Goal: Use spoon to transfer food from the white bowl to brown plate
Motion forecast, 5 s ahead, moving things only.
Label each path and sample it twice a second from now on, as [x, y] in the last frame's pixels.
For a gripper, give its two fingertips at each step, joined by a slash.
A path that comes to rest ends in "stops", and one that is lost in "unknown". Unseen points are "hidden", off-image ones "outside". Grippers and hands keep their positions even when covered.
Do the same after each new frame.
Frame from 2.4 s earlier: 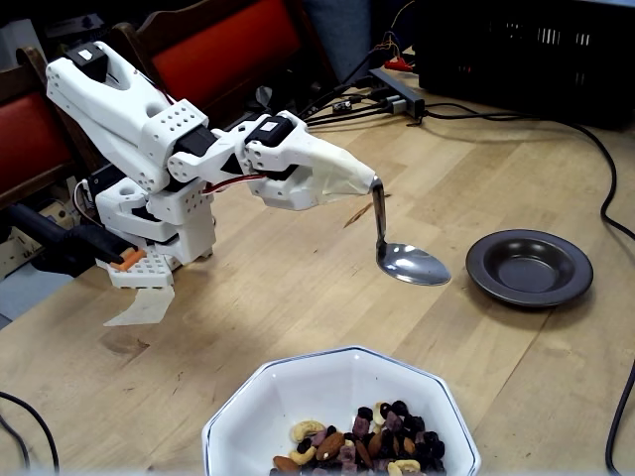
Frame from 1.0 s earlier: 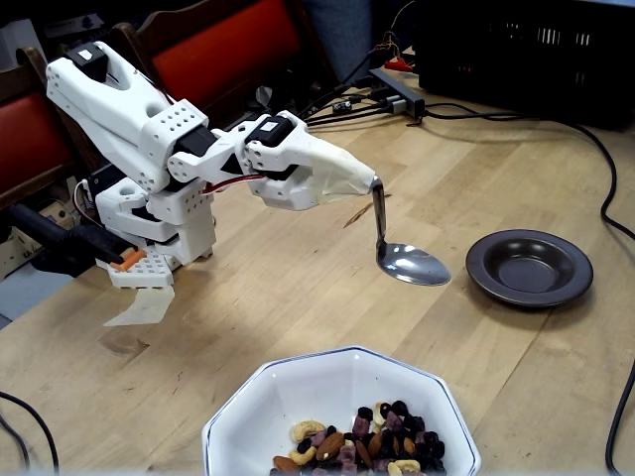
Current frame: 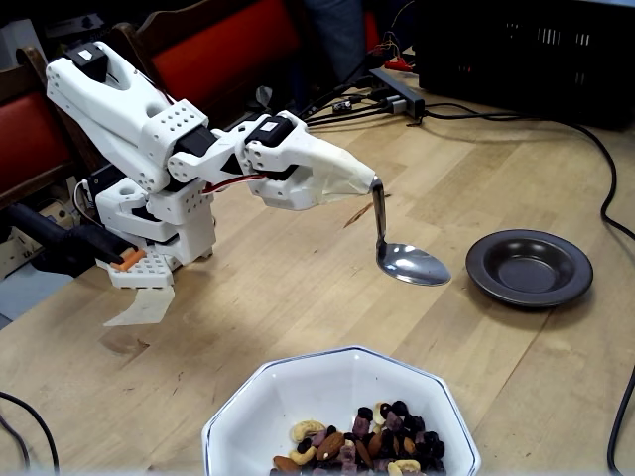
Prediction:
bent metal spoon: [401, 250] [401, 250] [401, 250] [409, 233] [425, 205] [444, 206] [368, 275] [330, 311] [293, 346] [265, 377] [278, 389]
white taped gripper: [375, 178]/[369, 189] [375, 178]/[369, 189] [375, 178]/[369, 189] [388, 157]/[382, 169] [404, 124]/[398, 136] [426, 115]/[419, 128] [357, 176]/[348, 189] [336, 216]/[326, 226] [315, 255]/[305, 264] [301, 290]/[291, 297] [315, 304]/[305, 311]

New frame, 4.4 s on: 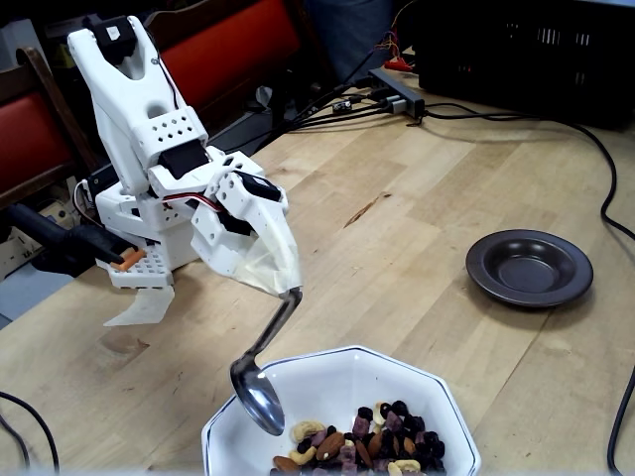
bent metal spoon: [263, 375] [276, 387] [288, 399] [289, 402] [288, 415] [289, 438] [290, 444] [305, 438] [342, 419] [361, 412] [376, 405]
portion of almonds and dried fruit: [375, 444] [375, 444] [375, 444] [375, 444] [375, 444] [375, 444] [375, 444] [378, 441] [385, 433] [390, 428] [403, 425]
dark raisin: [413, 424] [413, 424] [413, 424] [413, 424] [413, 424] [413, 424] [413, 424] [414, 427] [418, 432] [421, 434] [431, 438]
dark raisin: [402, 455] [402, 455] [402, 455] [402, 455] [402, 455] [402, 455] [402, 455] [402, 455] [404, 455] [406, 455] [417, 458]
white taped gripper: [299, 287]/[288, 294] [313, 301]/[302, 308] [327, 316]/[316, 323] [329, 319]/[319, 326] [333, 345]/[322, 350] [339, 373]/[328, 377] [341, 381]/[330, 384] [355, 372]/[344, 376] [388, 347]/[378, 353] [401, 336]/[392, 343] [403, 329]/[394, 339]

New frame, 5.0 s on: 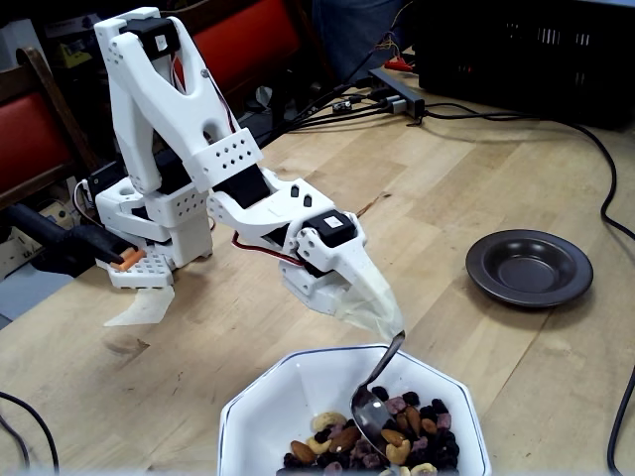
bent metal spoon: [376, 405] [385, 403] [437, 353] [442, 347] [447, 325] [447, 309] [441, 292] [464, 209] [481, 175] [489, 149] [490, 140]
portion of almonds and dried fruit: [403, 425] [408, 426] [460, 378] [464, 371] [471, 348] [471, 332] [458, 314] [482, 227] [498, 189] [505, 160] [505, 152]
dark raisin: [431, 438] [436, 443] [504, 427] [531, 367] stops
dark raisin: [434, 454] [438, 457] [559, 438] [582, 433] stops
dark raisin: [417, 458] [425, 460] [502, 467] stops
white taped gripper: [403, 329]/[394, 339] [406, 328]/[397, 338] [429, 270]/[420, 282] [430, 265]/[422, 278] [428, 241]/[421, 255] [426, 226]/[419, 239] [427, 211]/[419, 223] [439, 129]/[433, 143] [457, 102]/[452, 115] [465, 80]/[460, 93] [466, 72]/[461, 85]

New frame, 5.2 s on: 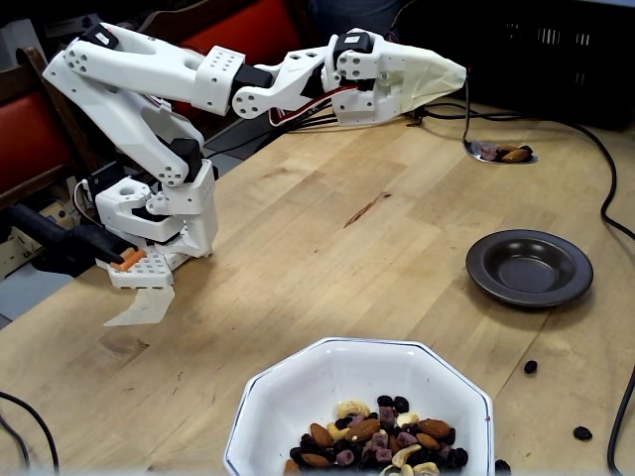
bent metal spoon: [490, 141] [465, 192] [474, 175] [473, 212] [486, 193] [485, 230] [488, 234] [502, 244] [510, 252] stops
portion of almonds and dried fruit: [505, 153] [477, 206] [489, 186] [484, 225] [500, 204] [496, 242] [500, 248] [515, 258] [528, 267] stops
white taped gripper: [466, 72]/[461, 85] [451, 129]/[446, 140] [451, 107]/[447, 119] [461, 148]/[456, 158] [466, 126]/[462, 138] [476, 164]/[471, 175] [481, 168]/[476, 178] [496, 178]/[491, 188] [503, 185]/[498, 195] stops

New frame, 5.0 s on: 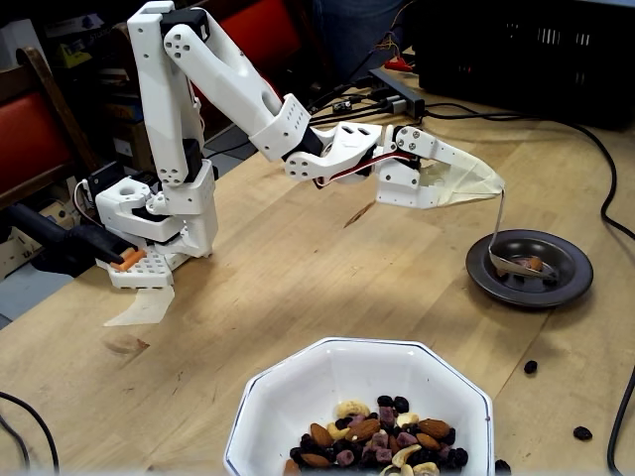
bent metal spoon: [514, 254] [517, 252] [518, 250] [522, 225] [515, 220] [517, 183] [521, 165] [505, 234] [465, 235] [447, 217] [431, 217]
white taped gripper: [504, 184]/[499, 193] [504, 183]/[499, 192] [504, 182]/[499, 191] [501, 164]/[496, 172] [499, 157]/[494, 166] [500, 119]/[496, 129] [497, 99]/[492, 111] [491, 161]/[486, 172] [447, 161]/[441, 173] [423, 143]/[417, 155] [410, 143]/[404, 155]

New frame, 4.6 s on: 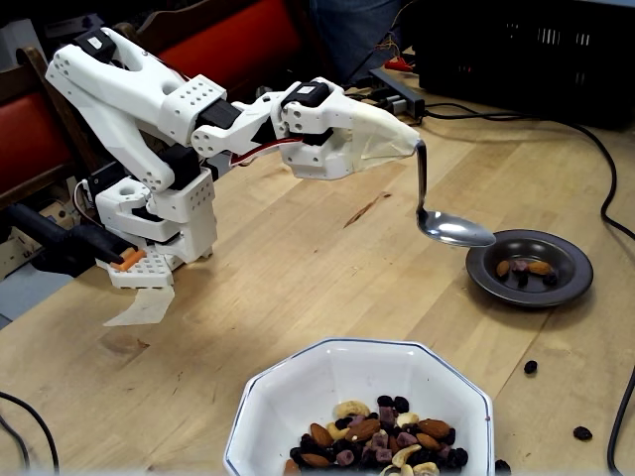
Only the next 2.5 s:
bent metal spoon: [446, 213] [427, 219] [408, 224] [396, 238] [392, 236] [392, 227]
white taped gripper: [420, 139]/[414, 152] [407, 144]/[401, 156] [395, 150]/[389, 161] [386, 167]/[380, 178] [376, 165]/[370, 177] [370, 155]/[365, 168]

